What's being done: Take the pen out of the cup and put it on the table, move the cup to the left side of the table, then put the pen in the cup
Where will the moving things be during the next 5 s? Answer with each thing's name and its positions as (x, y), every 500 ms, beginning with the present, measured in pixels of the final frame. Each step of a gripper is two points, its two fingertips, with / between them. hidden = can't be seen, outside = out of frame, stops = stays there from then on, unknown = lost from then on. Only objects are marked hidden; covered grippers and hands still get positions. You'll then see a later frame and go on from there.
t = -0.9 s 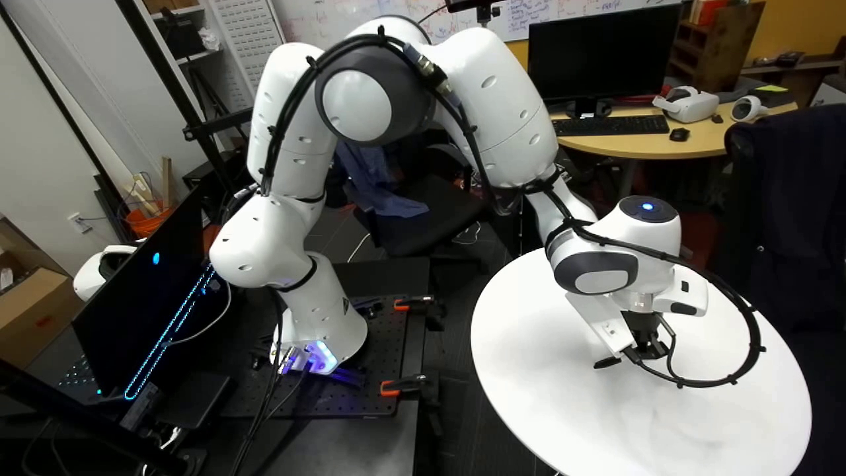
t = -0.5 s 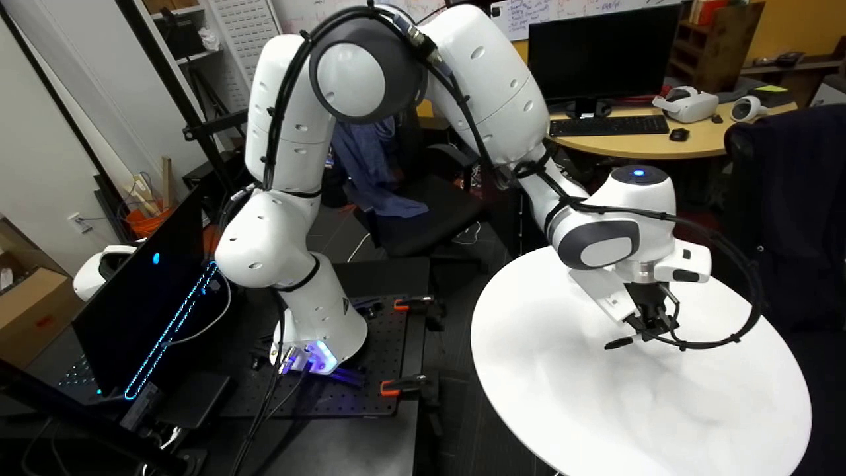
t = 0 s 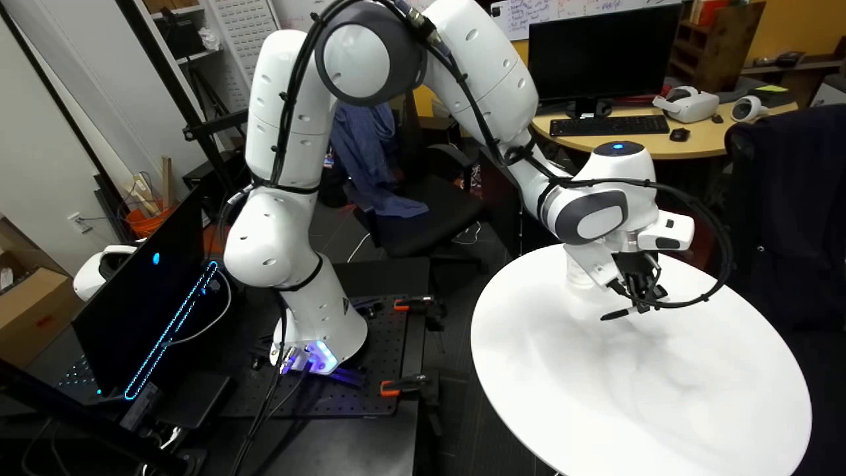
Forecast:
black and white pen: (634, 309) (631, 291) (632, 273) (631, 255) (626, 244) (621, 235) (618, 232) (613, 232) (607, 232) (598, 237) (585, 254)
gripper: (644, 311)/(640, 307) (640, 293)/(636, 289) (641, 273)/(637, 270) (641, 254)/(638, 252) (633, 240)/(630, 238) (627, 232)/(625, 231) (623, 230)/(621, 229) (621, 226)/(618, 225) (611, 227)/(610, 225) (604, 231)/(602, 230) (602, 237)/(597, 228)

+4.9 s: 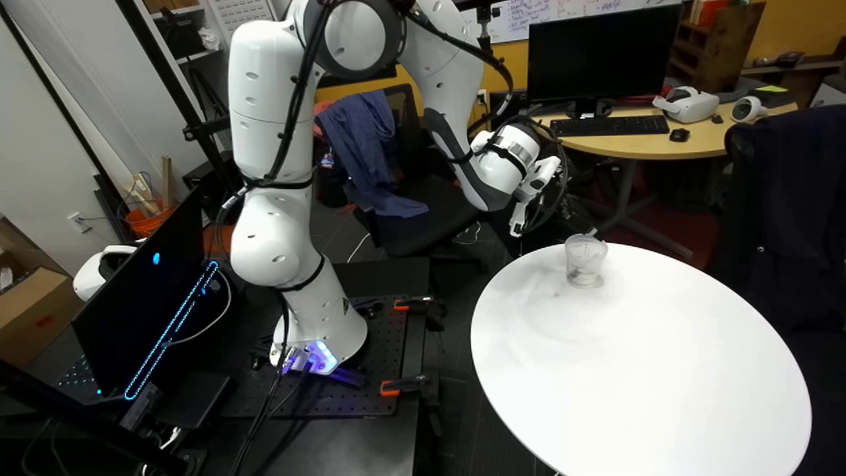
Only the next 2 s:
gripper: (602, 237)/(597, 228) (602, 236)/(595, 222) (612, 225)/(606, 211) (615, 232)/(608, 212) (620, 247)/(614, 222)

